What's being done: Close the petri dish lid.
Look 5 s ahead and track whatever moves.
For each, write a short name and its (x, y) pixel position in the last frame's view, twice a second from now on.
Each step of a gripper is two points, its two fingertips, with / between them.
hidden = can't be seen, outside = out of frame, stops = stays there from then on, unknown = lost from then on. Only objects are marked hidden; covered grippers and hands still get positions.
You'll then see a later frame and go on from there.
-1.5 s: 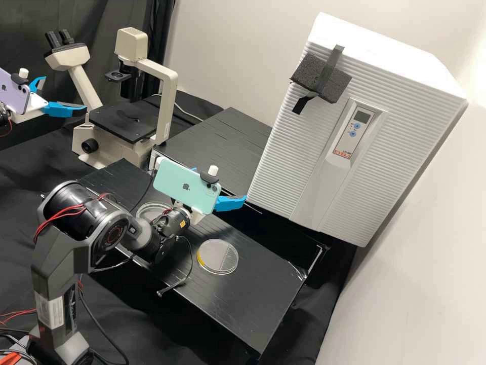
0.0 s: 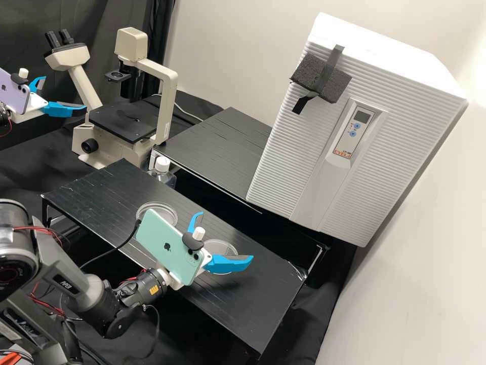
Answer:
robot's right gripper: (247, 260)/(201, 217) (244, 266)/(197, 226) (244, 266)/(197, 228) (240, 260)/(204, 233) (240, 261)/(204, 234) (238, 259)/(202, 232) (239, 254)/(204, 224) (245, 254)/(197, 213) (239, 259)/(187, 224) (235, 269)/(183, 235) (236, 273)/(184, 236)

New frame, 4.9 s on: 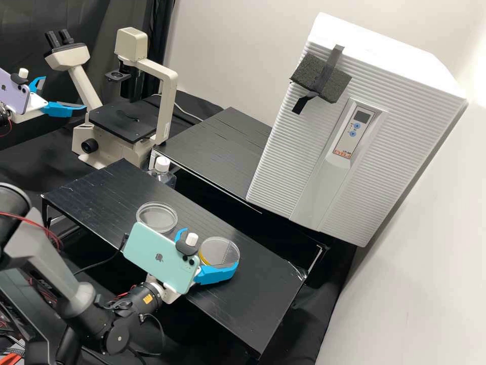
clear petri dish lid: (219, 254) (218, 252) (217, 250) (215, 248) (213, 245) (212, 242) (212, 235) (187, 214) (160, 204) (154, 208) (155, 210)
robot's right gripper: (234, 270)/(182, 235) (236, 272)/(185, 236) (231, 263)/(193, 238) (230, 260)/(191, 235) (229, 259)/(190, 234) (230, 257)/(190, 232) (232, 253)/(194, 223) (208, 226)/(163, 207) (182, 213)/(134, 199) (177, 219)/(130, 201) (173, 215)/(127, 198)

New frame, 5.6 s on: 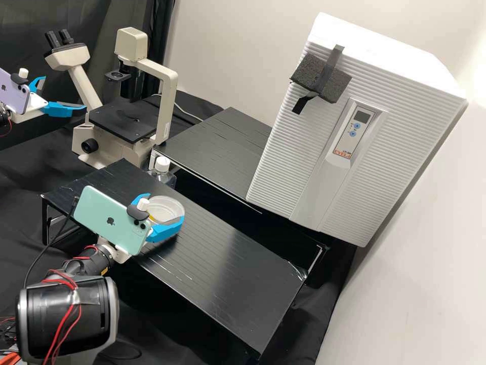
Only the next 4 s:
robot's right gripper: (181, 222)/(141, 196) (183, 224)/(143, 198) (180, 225)/(140, 200) (176, 221)/(135, 197) (176, 222)/(135, 199) (179, 223)/(138, 200) (173, 225)/(132, 201) (177, 231)/(120, 200) (179, 233)/(122, 202)

